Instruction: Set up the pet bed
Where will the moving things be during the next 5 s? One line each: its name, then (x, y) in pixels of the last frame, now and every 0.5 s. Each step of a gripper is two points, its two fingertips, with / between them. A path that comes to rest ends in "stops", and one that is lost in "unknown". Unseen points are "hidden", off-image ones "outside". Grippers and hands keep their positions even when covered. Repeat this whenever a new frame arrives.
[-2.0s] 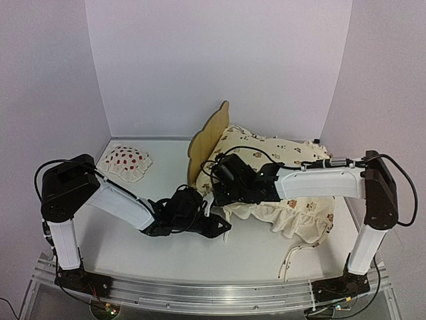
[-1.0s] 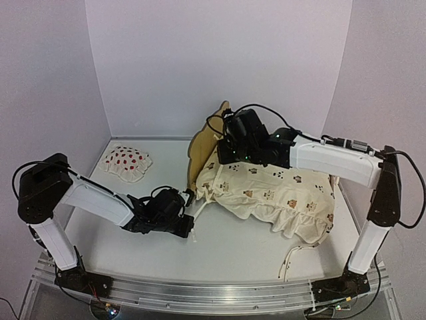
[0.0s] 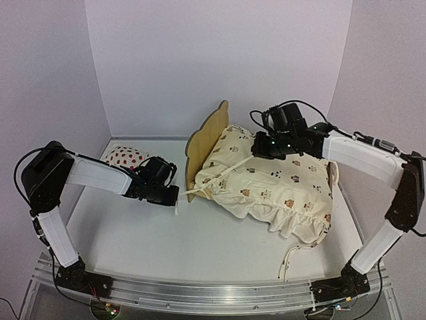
wooden pet bed frame: (256, 173) (255, 173) (255, 173) (255, 173) (255, 173) (255, 173) (254, 172) (238, 175) (212, 180) (207, 181) (207, 181)
cream bear-print cushion with ties: (267, 180) (266, 180) (266, 180) (266, 180) (266, 179) (265, 179) (263, 179) (249, 182) (223, 185) (219, 185) (219, 185)
robot's left gripper: (174, 199)/(174, 199) (175, 189)/(175, 189) (167, 178)/(174, 179) (165, 136)/(176, 138) (191, 138)/(203, 143) (183, 136)/(196, 141) (191, 142)/(192, 142) (170, 149)/(171, 149) (137, 161)/(138, 161) (123, 147)/(142, 148) (123, 112)/(151, 110)
robot's right gripper: (253, 150)/(253, 150) (253, 212)/(253, 212) (245, 214)/(264, 213) (300, 168)/(327, 172) (327, 182)/(348, 193) (321, 191)/(335, 200) (324, 196)/(327, 199) (311, 197)/(314, 198) (287, 192)/(290, 193) (279, 190)/(290, 194) (291, 166)/(311, 176)

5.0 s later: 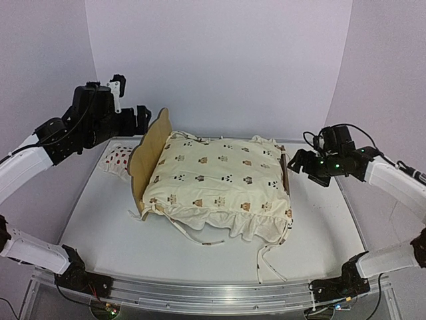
cream bear-print cushion with ties: (219, 185) (219, 185) (219, 185) (217, 183) (214, 180) (211, 177) stops
robot's left gripper: (121, 117)/(150, 115) (205, 132)/(229, 147) (265, 184)/(276, 208) (269, 198)/(274, 214) (267, 202)/(267, 202) (250, 167)/(250, 167) (247, 167)/(247, 167) (244, 162)/(244, 162) stops
robot's right gripper: (289, 166)/(309, 176) (296, 193)/(313, 202) (306, 198)/(323, 206) (308, 201)/(325, 209) (307, 198)/(325, 204) (295, 192)/(305, 196) (273, 188)/(276, 192) (261, 193)/(263, 196) (256, 205)/(259, 207) (252, 208)/(255, 209) (253, 212)/(254, 211)

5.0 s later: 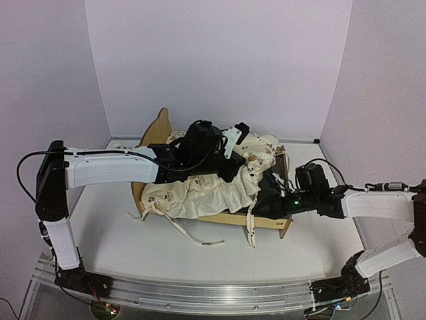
robot's right gripper: (253, 211)/(254, 211) (253, 211)/(253, 211) (253, 213)/(257, 213) (248, 219)/(251, 217) (250, 212)/(255, 210) (248, 212)/(252, 210) (242, 212)/(245, 210) (244, 209)/(244, 209) (262, 209)/(262, 209) (288, 184)/(288, 184) (294, 179)/(294, 179)

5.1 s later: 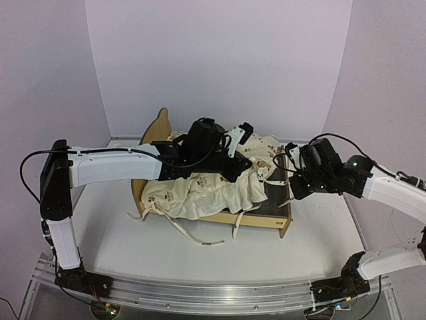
robot's right gripper: (293, 181)/(293, 181) (282, 178)/(282, 178) (280, 193)/(280, 193) (276, 209)/(278, 209) (274, 208)/(287, 208) (267, 252)/(277, 251) (258, 240)/(271, 235) (250, 229)/(263, 224) (252, 222)/(262, 220) (242, 220)/(253, 218) (249, 213)/(253, 212)

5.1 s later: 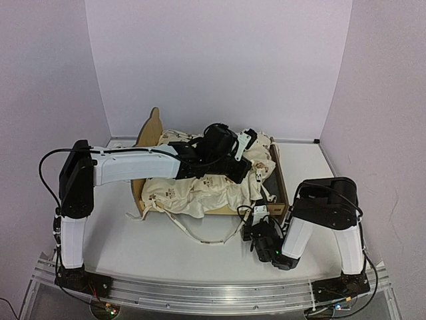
wooden pet bed frame: (204, 173) (204, 173) (204, 173) (204, 173) (204, 173) (204, 173) (202, 172) (194, 171) (184, 168) stops
cream bear-print cushion with ties: (208, 173) (208, 173) (208, 173) (211, 174) (212, 174) (212, 175) (211, 175) (202, 171) (189, 169) stops
robot's left gripper: (249, 168)/(249, 168) (249, 168)/(249, 168) (249, 170)/(249, 170) (254, 181)/(258, 183) (255, 177)/(267, 184) (246, 185)/(260, 197) (196, 189)/(210, 199) (142, 165)/(155, 167) (128, 151)/(140, 152) (155, 156)/(174, 161) (169, 201)/(184, 209)
robot's right gripper: (252, 212)/(252, 212) (258, 226)/(258, 226) (256, 234)/(256, 234) (267, 246)/(267, 245) (296, 249)/(296, 248) (310, 235)/(310, 235) (315, 228)/(315, 228) (303, 231)/(303, 230) (282, 242)/(282, 242) (263, 278)/(263, 278) (246, 293)/(259, 282)

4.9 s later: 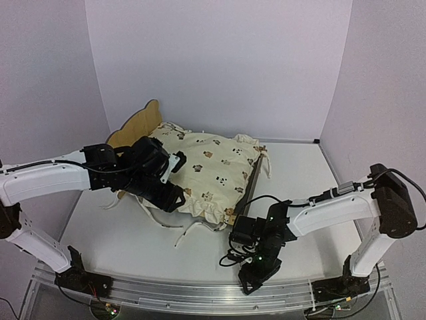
wooden pet bed frame: (184, 169) (184, 169) (184, 169) (183, 168) (178, 163) (175, 159) stops
cream bear-print cushion with ties: (190, 171) (190, 171) (190, 171) (189, 170) (184, 166) (180, 161) stops
robot's left gripper: (169, 194)/(184, 203) (173, 222)/(187, 231) (174, 237)/(186, 244) (176, 243)/(180, 246) (179, 243)/(179, 243) (205, 234)/(205, 234) (244, 238)/(244, 238) (248, 241)/(248, 241) (232, 239)/(239, 245) (221, 244)/(231, 253) (197, 234)/(209, 243)
robot's right gripper: (246, 293)/(258, 283) (246, 257)/(262, 244) (246, 233)/(259, 226) (241, 225)/(250, 222) (232, 213)/(238, 211) (235, 212)/(253, 209) (242, 222)/(259, 226) (238, 231)/(239, 231) (253, 226)/(253, 226) (261, 224)/(261, 224) (229, 254)/(229, 254)

